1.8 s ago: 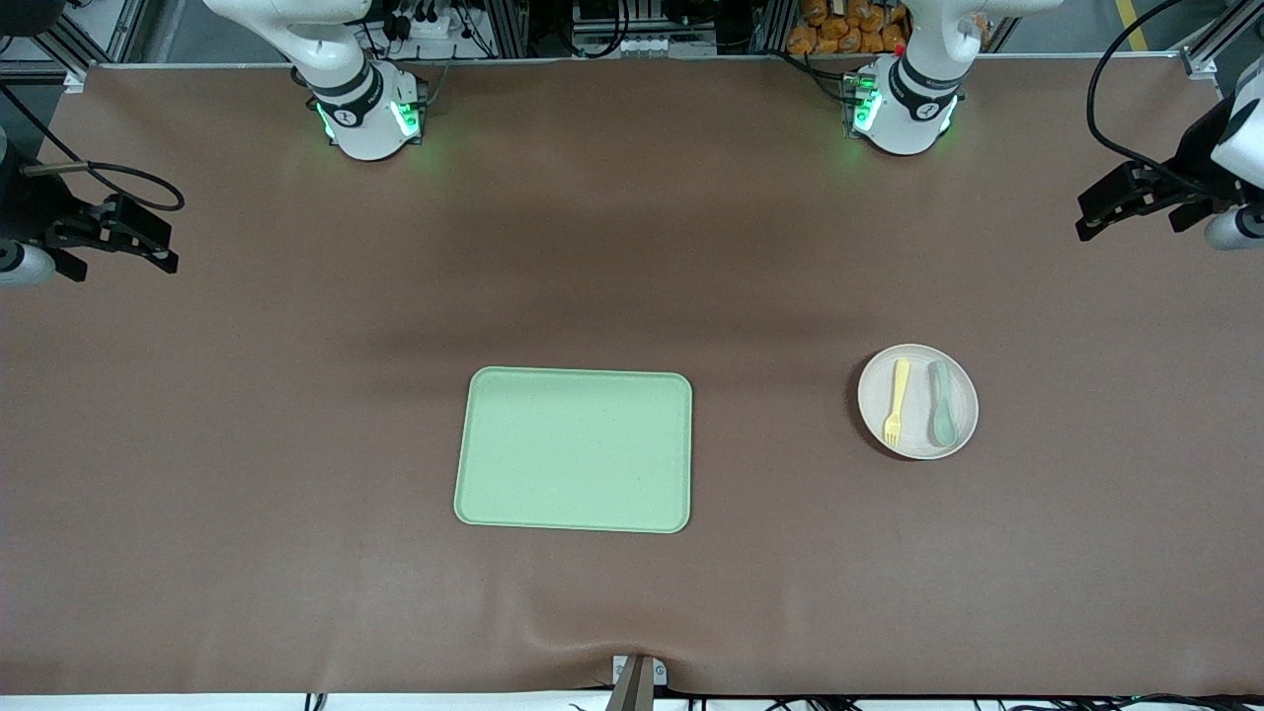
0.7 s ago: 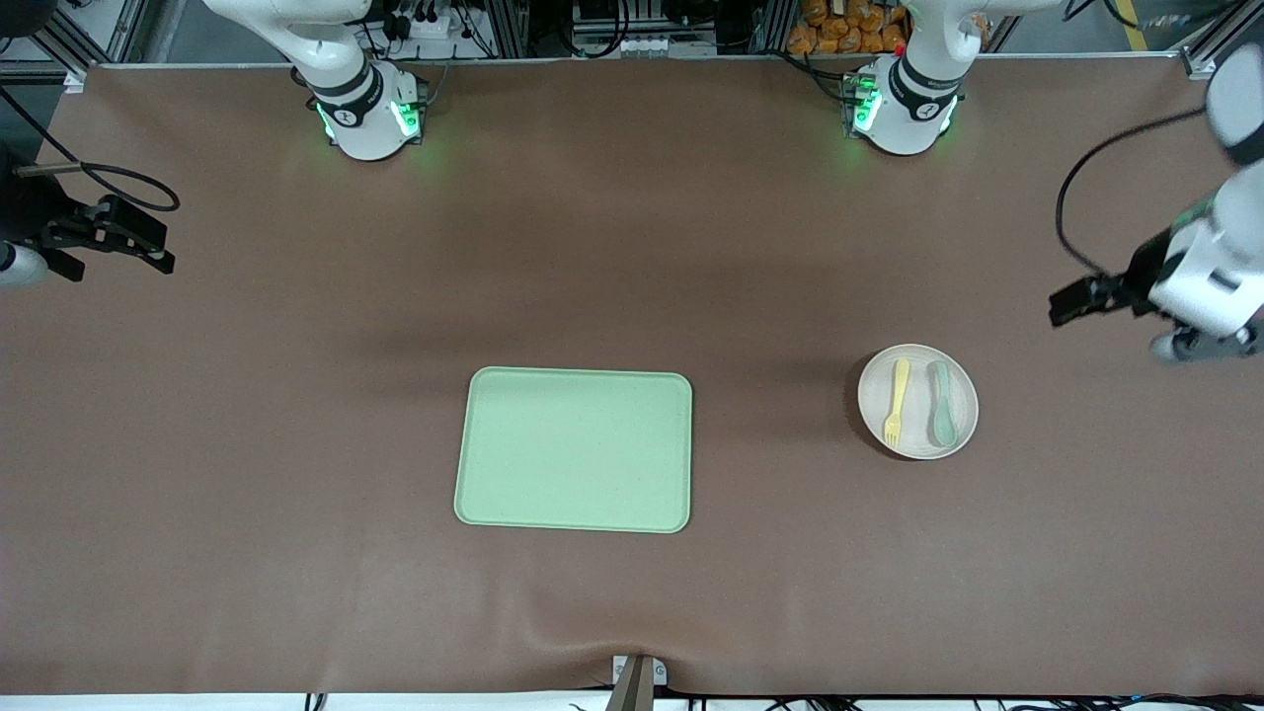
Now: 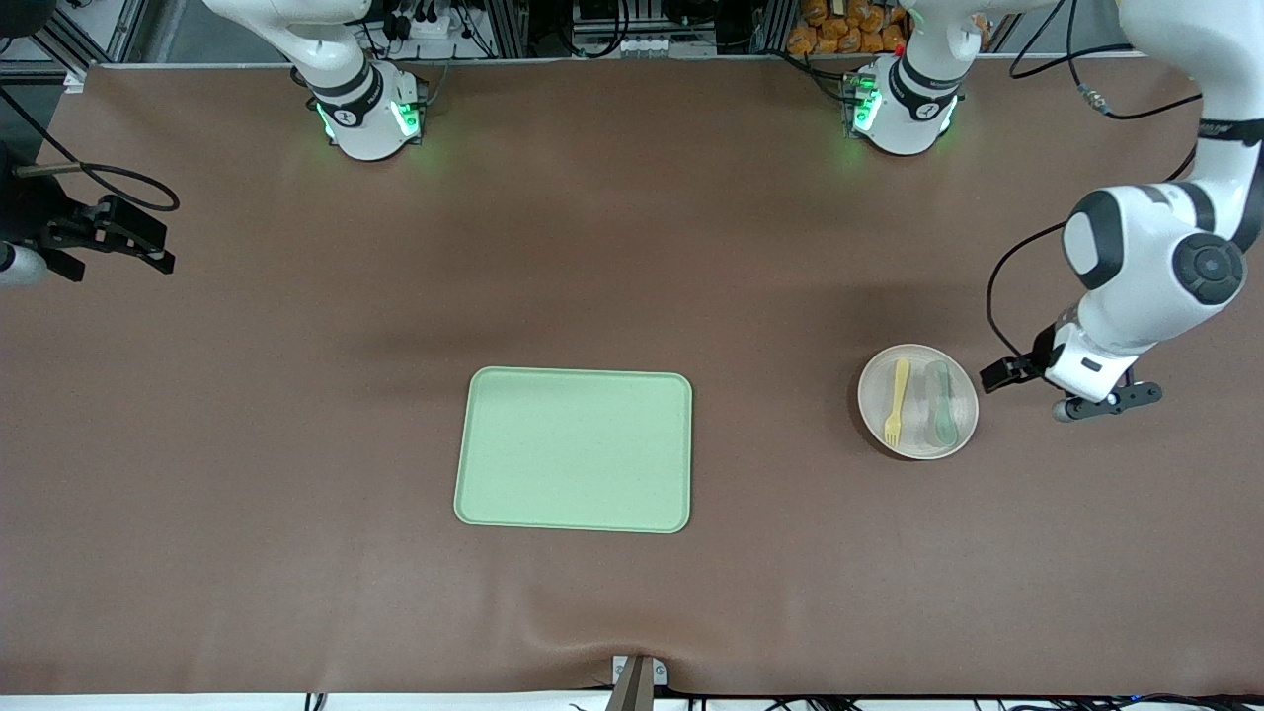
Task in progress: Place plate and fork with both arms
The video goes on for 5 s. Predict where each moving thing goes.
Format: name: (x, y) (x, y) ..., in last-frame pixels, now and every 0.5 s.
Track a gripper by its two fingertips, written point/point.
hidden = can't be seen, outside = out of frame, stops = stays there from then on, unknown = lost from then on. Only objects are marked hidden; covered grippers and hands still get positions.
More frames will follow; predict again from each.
round beige plate: (918, 401) (918, 401) (918, 401) (918, 401) (923, 423) (874, 433) (815, 435) (711, 420) (662, 430) (622, 442) (614, 444)
yellow fork: (897, 401) (897, 401) (897, 401) (897, 401) (913, 429) (863, 440) (803, 441) (699, 428) (652, 437) (614, 448) (606, 448)
pale green spoon: (942, 403) (942, 403) (942, 403) (942, 403) (949, 417) (902, 429) (847, 434) (745, 424) (694, 432) (651, 442) (644, 444)
robot's left gripper: (989, 388)/(1043, 375) (960, 400)/(1005, 386) (960, 401)/(992, 389) (963, 401)/(980, 394) (967, 401)/(970, 399) (936, 414)/(938, 413) (875, 423)/(878, 423) (772, 417)/(775, 417) (700, 423)/(702, 423) (680, 432)/(682, 432) (673, 436)/(676, 435)

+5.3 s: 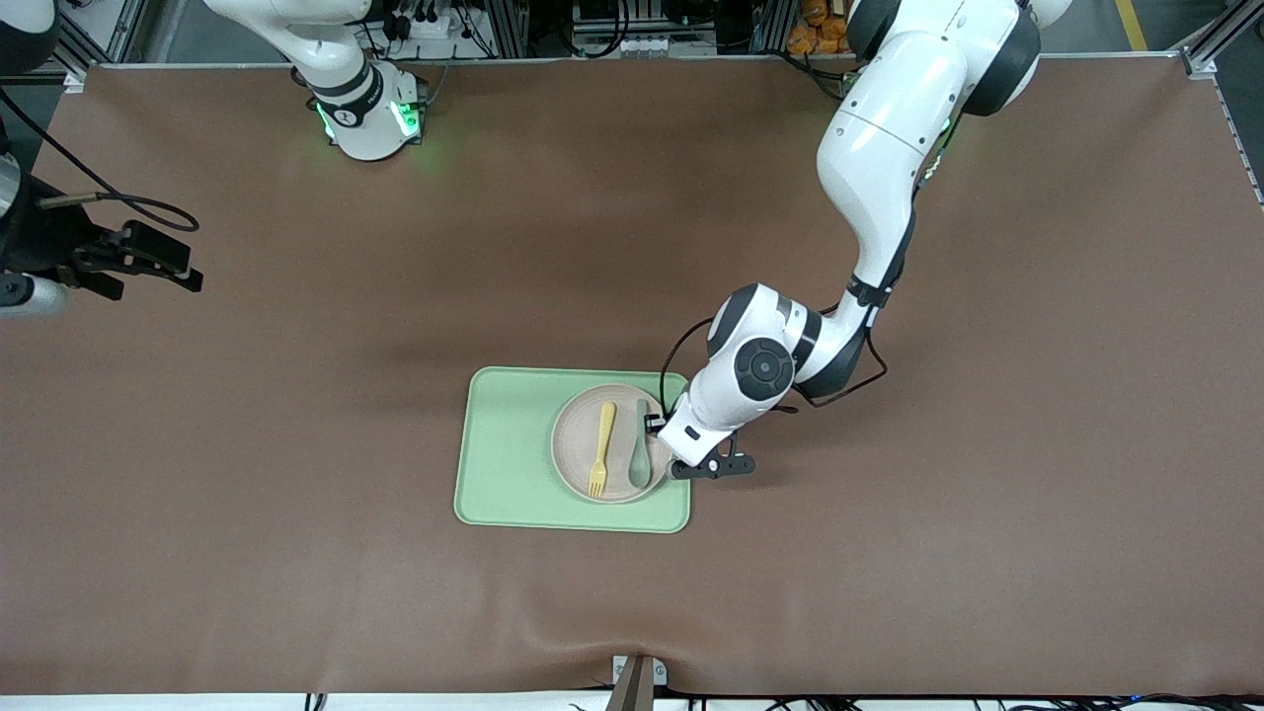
yellow fork: (602, 448) (602, 448) (602, 448) (602, 448) (602, 448) (602, 448) (602, 448) (602, 448) (602, 449) (599, 452) (570, 466)
robot's left gripper: (662, 434)/(671, 433) (680, 448)/(729, 448) (810, 427)/(880, 419) (971, 347)/(1053, 336) (1057, 311)/(1139, 298) (1054, 309)/(1136, 301) (1059, 306)/(1141, 300) (1055, 304)/(1136, 298) (1061, 279)/(1143, 272) (1064, 276)/(1146, 269) (1070, 275)/(1154, 268)
robot's right gripper: (125, 292)/(198, 284) (205, 338)/(271, 332) (348, 404)/(412, 402) (473, 449)/(533, 450) (535, 449)/(583, 449) (565, 442)/(604, 442) (577, 440)/(613, 440) (582, 438)/(615, 437) (593, 438)/(607, 438) (592, 437)/(603, 436) (565, 458)/(576, 458)

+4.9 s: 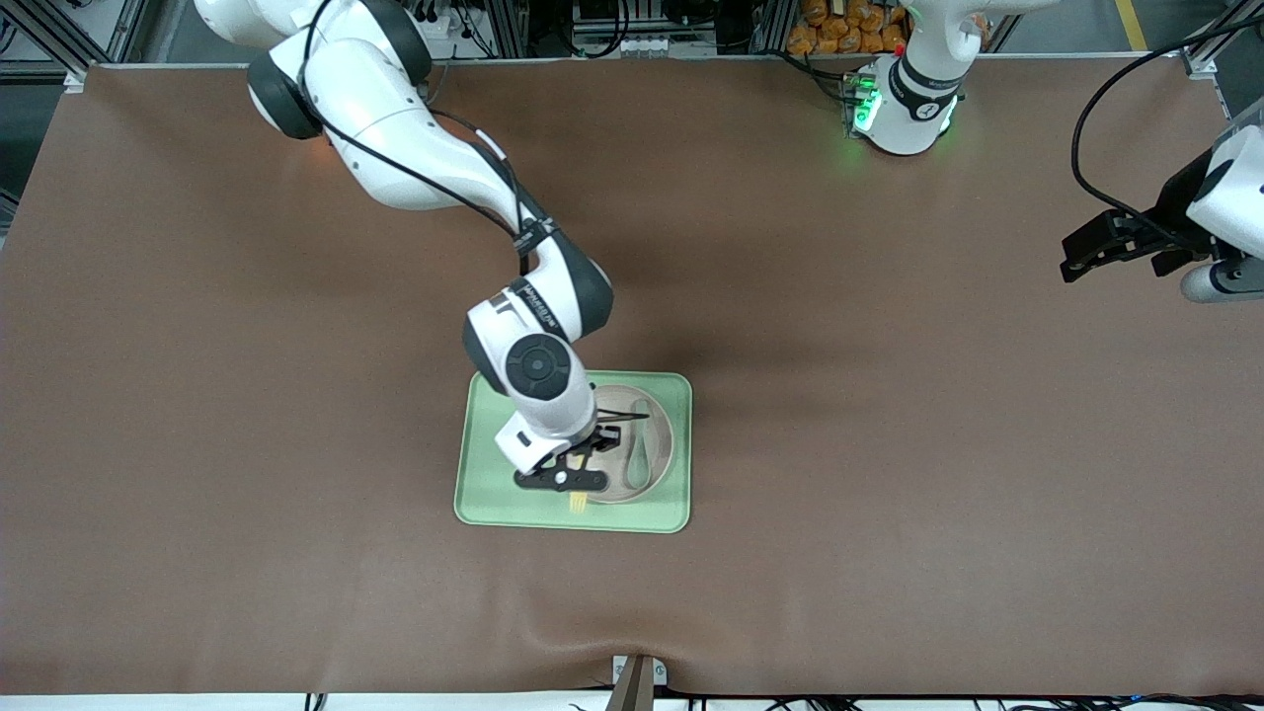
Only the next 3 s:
yellow fork: (583, 462) (515, 484) (515, 462) (515, 446) stops
robot's right gripper: (577, 450)/(588, 450) (512, 471)/(523, 472) (510, 449)/(520, 449) (508, 435)/(521, 436) (471, 437)/(522, 439) (389, 456)/(445, 466) (302, 430)/(366, 442)

